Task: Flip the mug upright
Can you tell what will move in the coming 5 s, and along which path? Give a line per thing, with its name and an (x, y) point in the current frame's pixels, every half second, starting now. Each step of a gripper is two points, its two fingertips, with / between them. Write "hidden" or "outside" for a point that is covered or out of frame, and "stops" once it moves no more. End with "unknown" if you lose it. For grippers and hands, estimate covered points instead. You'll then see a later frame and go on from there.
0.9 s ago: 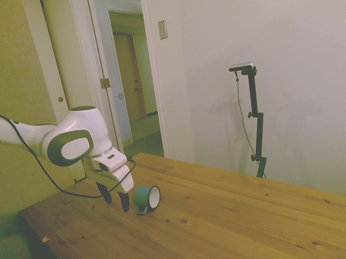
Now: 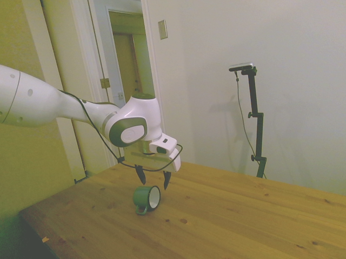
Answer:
green enamel mug: (146, 199) (146, 199) (146, 199) (146, 199) (146, 199) (146, 199) (142, 199) (140, 198) (143, 196) (146, 193) (155, 199)
gripper: (165, 187)/(146, 182) (158, 188)/(138, 181) (158, 196)/(140, 186) (152, 196)/(135, 184) (143, 193)/(128, 180) (140, 194)/(126, 180) (139, 194)/(127, 182) (136, 192)/(131, 186) (132, 186)/(132, 186) (133, 181)/(133, 181) (146, 195)/(146, 195)

